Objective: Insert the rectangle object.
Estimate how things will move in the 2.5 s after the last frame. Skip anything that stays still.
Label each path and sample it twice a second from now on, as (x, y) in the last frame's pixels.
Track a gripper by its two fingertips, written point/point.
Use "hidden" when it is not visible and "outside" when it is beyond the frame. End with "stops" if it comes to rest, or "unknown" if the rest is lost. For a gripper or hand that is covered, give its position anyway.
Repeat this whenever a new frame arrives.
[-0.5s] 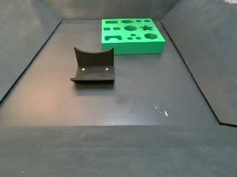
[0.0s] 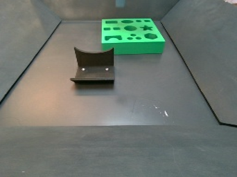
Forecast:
blue rectangular peg: (120, 1) (112, 6) (113, 8) (114, 9) (115, 10) (111, 11)
robot gripper: outside (106, 3)/(117, 3) (107, 5)/(116, 6) (111, 6)/(116, 8) (115, 7)/(114, 8) (113, 7)/(108, 9)

